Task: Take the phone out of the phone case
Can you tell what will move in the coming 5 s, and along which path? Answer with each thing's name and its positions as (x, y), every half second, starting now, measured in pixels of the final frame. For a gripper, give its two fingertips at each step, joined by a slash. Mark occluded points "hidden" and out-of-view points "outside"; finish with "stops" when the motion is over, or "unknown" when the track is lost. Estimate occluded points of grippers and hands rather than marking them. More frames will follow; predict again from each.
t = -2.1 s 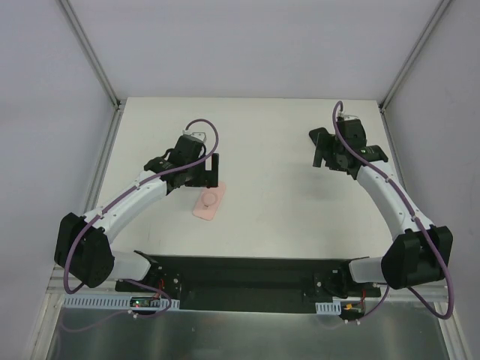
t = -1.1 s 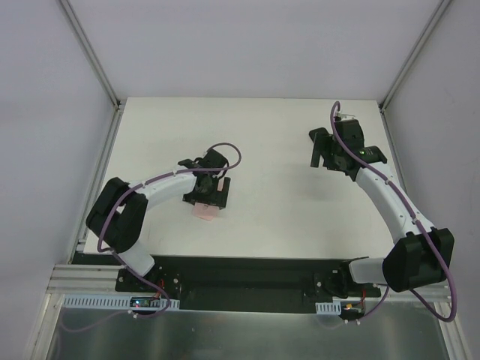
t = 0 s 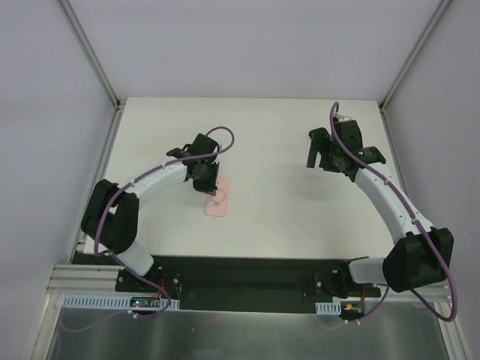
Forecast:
phone in pink case: (217, 196) (217, 196) (217, 196) (217, 196) (218, 197) (219, 195) (223, 183) (230, 183) (235, 182) (237, 180) (243, 178)
robot's left gripper: (216, 193)/(217, 193) (215, 186)/(226, 187) (207, 191)/(231, 193) (207, 196)/(231, 199) (210, 196)/(231, 198) (212, 195)/(230, 196) (217, 182)/(236, 183) (226, 182)/(244, 183) (229, 182)/(247, 183) (233, 176)/(250, 177) (235, 176)/(252, 178)
robot's right gripper: (310, 162)/(336, 166) (304, 164)/(330, 168) (303, 165)/(329, 169) (304, 165)/(329, 169) (304, 165)/(330, 169) (304, 165)/(329, 169) (276, 159)/(297, 167) (255, 152)/(272, 163) (240, 156)/(253, 165) (236, 162)/(245, 168) (239, 165)/(240, 166)

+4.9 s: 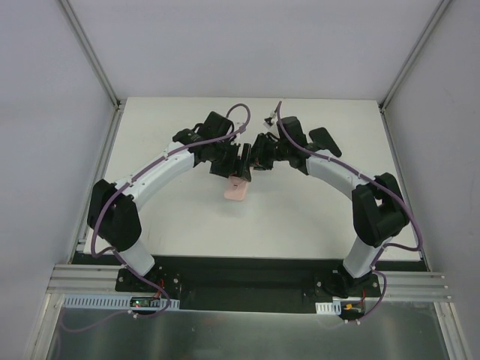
phone in pink case: (239, 179) (252, 176) (266, 170) (273, 170) (276, 170) (275, 171) (270, 172) (255, 165) (247, 152) (244, 150) (243, 151)
robot's left gripper: (235, 176)/(252, 179) (228, 170)/(251, 175) (246, 176)/(269, 189) (252, 173)/(274, 186) (260, 172)/(277, 184) (273, 177)/(279, 181) (269, 180)/(271, 181) (242, 164)/(243, 165) (244, 157)/(245, 156) stops
robot's right gripper: (239, 165)/(240, 166) (252, 165)/(254, 166) (276, 159)/(278, 160) (281, 159)/(283, 161) (284, 161)/(286, 162) (284, 163)/(286, 164) (273, 162)/(291, 170) (297, 142)/(316, 151) (275, 162)/(289, 167) (261, 143)/(274, 151) (253, 126)/(256, 134)

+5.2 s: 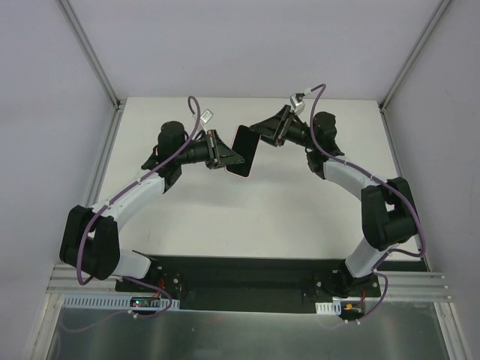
phone in pink case: (243, 151) (242, 151) (242, 151) (242, 153) (241, 156) (240, 157) (233, 153) (227, 120) stops
robot's left gripper: (243, 159)/(244, 159) (243, 159)/(243, 158) (242, 158)/(242, 157) (236, 156)/(240, 153) (240, 150)/(243, 146) (240, 147)/(240, 147) (230, 145)/(230, 144) (223, 110)/(223, 109) stops
robot's right gripper: (250, 127)/(251, 132) (248, 127)/(249, 132) (245, 131)/(245, 132) (244, 135)/(244, 136) (241, 140)/(241, 141) (240, 136)/(239, 137) (264, 143)/(271, 146) (260, 160)/(272, 162) (244, 130)/(242, 137) (237, 127)/(234, 131) (235, 129)/(232, 133)

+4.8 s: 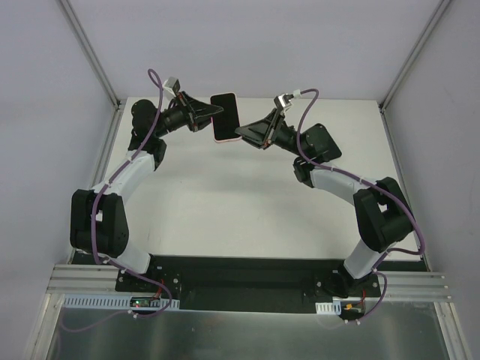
phone in pink case: (226, 118) (225, 117) (224, 119) (224, 123) (224, 127) (223, 126) (221, 125) (220, 124) stops
robot's left gripper: (222, 109)/(221, 108) (221, 108)/(221, 107) (219, 109)/(219, 108) (218, 117)/(218, 116) (219, 120)/(218, 118) (219, 120)/(218, 118) (218, 121)/(218, 119) (216, 120)/(216, 119) (215, 119)/(215, 117) stops
robot's right gripper: (235, 129)/(234, 131) (233, 131)/(231, 133) (231, 134)/(231, 135) (231, 138)/(231, 139) (231, 138)/(231, 140) (237, 137)/(237, 139) (238, 136)/(236, 139) (235, 134)/(234, 137) stops

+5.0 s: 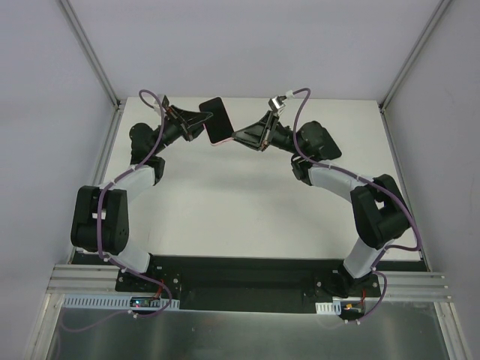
phone in pink case: (217, 121) (216, 121) (216, 124) (215, 128) (217, 129) (219, 130) (221, 133) stops
robot's left gripper: (213, 117)/(213, 116) (212, 117)/(211, 115) (213, 121)/(213, 120) (213, 123)/(212, 122) (217, 126)/(217, 124) (219, 125)/(219, 124) (221, 129)/(221, 128) (219, 127)/(219, 126) (217, 127)/(217, 126) (216, 126)/(216, 125) (214, 125)/(213, 124)
robot's right gripper: (232, 133)/(232, 134) (231, 134)/(231, 134) (230, 137)/(230, 137) (226, 140)/(226, 140) (226, 141)/(226, 141) (227, 145)/(226, 145) (233, 143)/(231, 149) (232, 141)/(233, 143) (232, 149)/(232, 151) (228, 152)/(229, 153) (228, 153)/(228, 153)

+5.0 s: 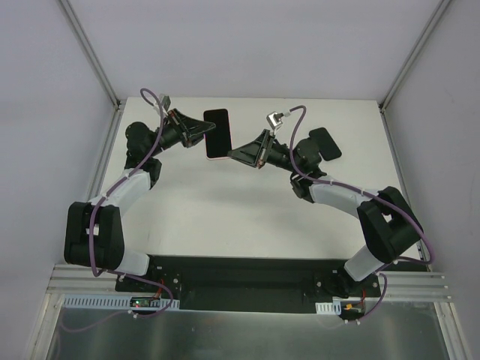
phone in pink case: (218, 134) (217, 146) (215, 146) (211, 141) (208, 137) (207, 134) (206, 131) (205, 129) (210, 125) (214, 130) (210, 135)
robot's left gripper: (213, 125)/(213, 124) (213, 139)/(213, 138) (211, 140)/(210, 138) (207, 137)/(206, 135) (206, 133)/(205, 132) (205, 129)/(204, 128) (205, 127)/(204, 125) (206, 125)/(205, 124) (207, 119)/(206, 117) (210, 123)/(210, 121) (206, 125)/(206, 124)
robot's right gripper: (228, 153)/(228, 153) (227, 160)/(227, 161) (224, 158)/(225, 158) (218, 150)/(218, 151) (217, 147)/(217, 147) (215, 143)/(215, 143) (213, 142)/(213, 141) (210, 142)/(211, 141) (216, 140)/(216, 140) (234, 161)/(241, 162) (236, 156)/(247, 161)

